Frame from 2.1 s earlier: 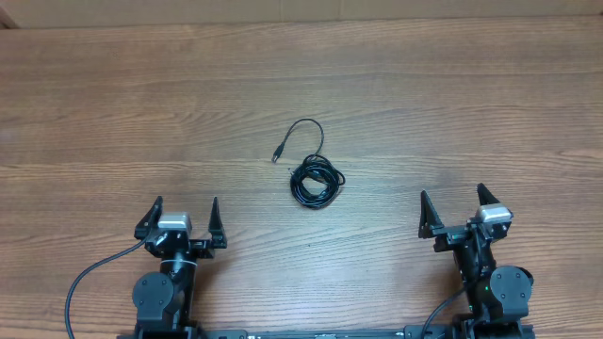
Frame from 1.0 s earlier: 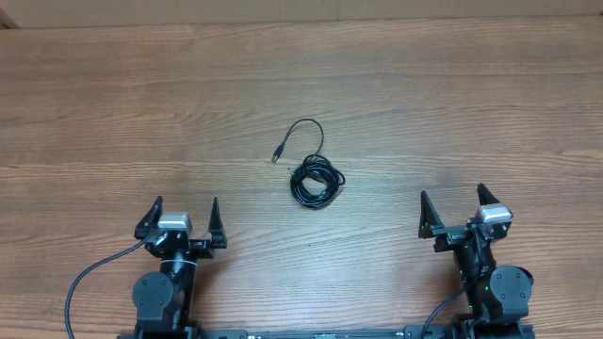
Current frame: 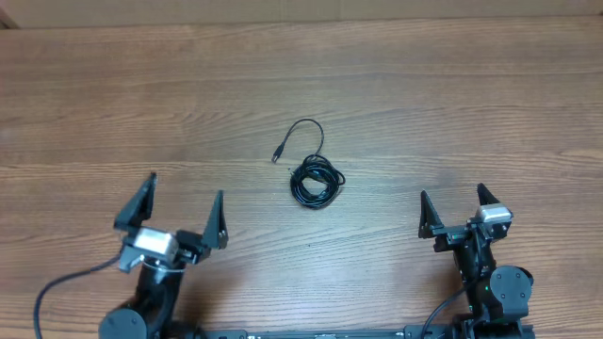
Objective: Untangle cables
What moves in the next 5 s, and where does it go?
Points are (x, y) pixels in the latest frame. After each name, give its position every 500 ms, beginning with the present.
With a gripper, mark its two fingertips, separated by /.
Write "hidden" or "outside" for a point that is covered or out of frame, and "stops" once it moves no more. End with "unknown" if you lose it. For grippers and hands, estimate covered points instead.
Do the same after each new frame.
tangled black cables: (314, 174) (314, 174) (314, 174) (314, 174) (314, 174) (314, 174) (314, 174) (314, 174) (314, 174) (315, 163) (317, 153)
robot's left gripper: (158, 172)/(219, 189) (194, 123)/(244, 143) (234, 126)/(271, 133) (262, 161)/(302, 157) (295, 182)/(328, 167) (314, 187)/(345, 169) (317, 177)/(341, 163) (319, 172)/(331, 164) (325, 166)/(325, 165) (338, 102)/(338, 102) (314, 48)/(315, 48)

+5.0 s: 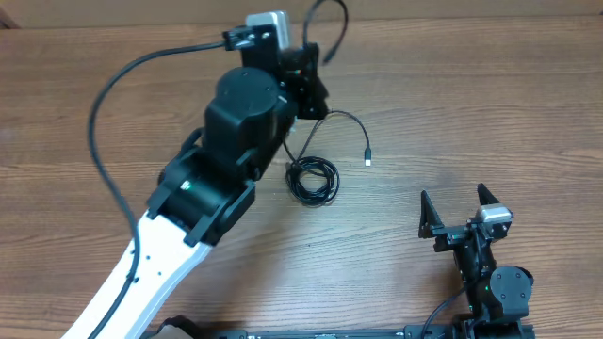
tangled black cables: (317, 153) (312, 158) (310, 162) (309, 158) (311, 150) (309, 145) (306, 146) (307, 144) (307, 141) (309, 144) (333, 159)
robot's left gripper: (314, 48)/(315, 48) (277, 24)/(277, 24) (260, 79)/(260, 79) (276, 97)/(276, 97) (289, 75)/(289, 75) (287, 59)/(287, 59) (283, 63)/(283, 63) (283, 61)/(283, 61) (290, 51)/(290, 51) (276, 60)/(281, 59) (247, 76)/(303, 70)
robot's right gripper: (426, 192)/(477, 185) (426, 192)/(477, 185) (426, 192)/(477, 186) (399, 220)/(431, 187) (406, 193)/(445, 172) (311, 187)/(345, 163) (295, 185)/(323, 165) (296, 186)/(320, 166) (302, 178)/(309, 172) (291, 153)/(291, 153) (336, 74)/(336, 74)

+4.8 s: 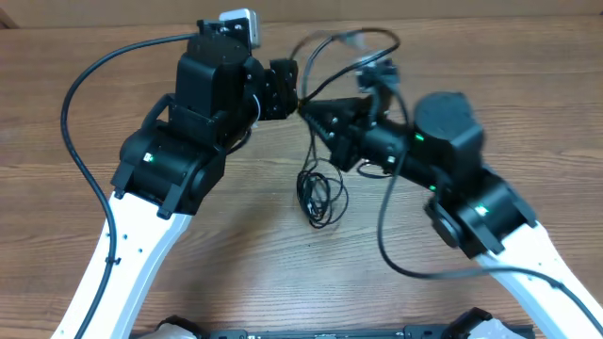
tangled black cables: (324, 156) (347, 164) (327, 176) (322, 178) (320, 181) (319, 182) (318, 182) (298, 153) (294, 97) (284, 117) (280, 89)
robot's left gripper: (261, 70)/(294, 66) (244, 86)/(300, 80) (200, 96)/(248, 79) (242, 112)/(286, 109) (262, 105)/(301, 105) (265, 115)/(293, 113) (281, 117)/(290, 116) (262, 34)/(262, 34) outside outside outside
robot's right gripper: (302, 107)/(302, 107) (358, 51)/(358, 51) (333, 96)/(333, 96) (322, 116)/(322, 116) (297, 136)/(297, 136) (293, 130)/(293, 130) (288, 130)/(288, 130) (304, 113)/(345, 116) (321, 121)/(359, 128) (289, 111)/(323, 125) (281, 108)/(309, 120)

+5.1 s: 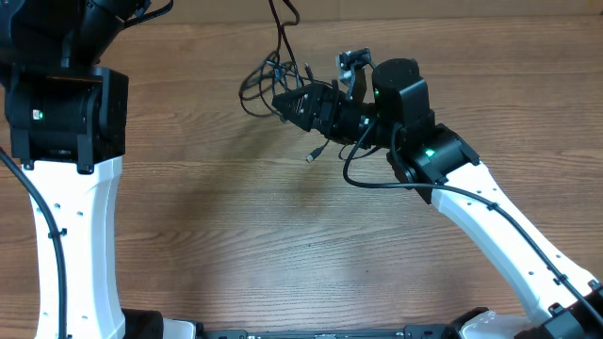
tangled black cables: (280, 80) (261, 102) (286, 111) (301, 117) (277, 114) (282, 115) (296, 116) (295, 124) (301, 159) (305, 160) (306, 160)
robot's left gripper: outside outside outside outside outside outside outside outside outside (134, 46)/(187, 25) (200, 122)/(249, 108)
robot's right gripper: (278, 102)/(303, 112) (282, 119)/(309, 135) (276, 123)/(308, 133) (292, 132)/(317, 139) (265, 122)/(290, 125) (255, 125)/(277, 127) (302, 142)/(302, 142) (330, 139)/(330, 139) (348, 157)/(350, 158) (352, 132)/(388, 156) (380, 133)/(416, 160)

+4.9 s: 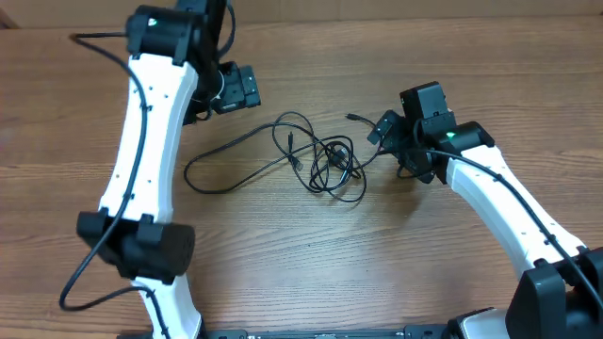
robot's left gripper: (200, 118)/(251, 103) (172, 138)/(217, 118) (188, 159)/(226, 149) (200, 176)/(212, 173) (205, 145)/(207, 145) (163, 167)/(198, 156) (183, 180)/(207, 170) (197, 175)/(198, 175) (197, 86)/(197, 86) (210, 88)/(210, 88) (259, 106)/(259, 106)
robot's right gripper: (377, 134)/(413, 161) (381, 133)/(417, 160) (381, 132)/(417, 160) (380, 129)/(416, 157) (381, 129)/(417, 156) (381, 129)/(417, 156) (381, 129)/(417, 156) (381, 129)/(417, 156) (379, 124)/(415, 151) (296, 136)/(322, 133) (251, 169)/(285, 139)

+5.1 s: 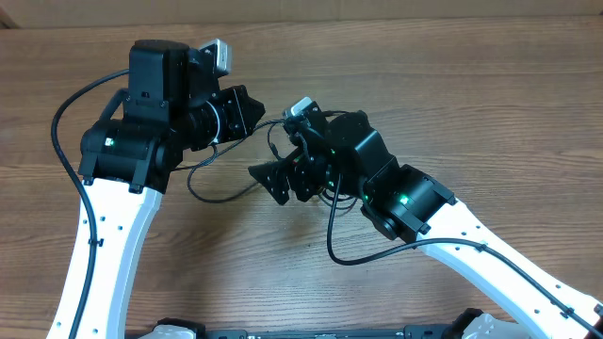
tangled black cables: (300, 167) (300, 167) (301, 167) (303, 158) (304, 151) (306, 153) (304, 153) (301, 153) (303, 154) (301, 153) (312, 159)
robot's left gripper: (260, 108)/(261, 108) (233, 157)/(258, 149) (245, 179)/(275, 182) (281, 143)/(281, 143) outside outside outside outside outside (172, 24)/(180, 9) (205, 49)/(227, 30)
robot's right gripper: (254, 170)/(291, 139) (273, 150)/(318, 136) (314, 134)/(360, 137) (308, 144)/(352, 146) (282, 147)/(321, 145) (271, 129)/(308, 111) (284, 107)/(284, 107) (263, 138)/(298, 112) (264, 103)/(282, 93) (261, 100)/(261, 100) (329, 102)/(329, 102)

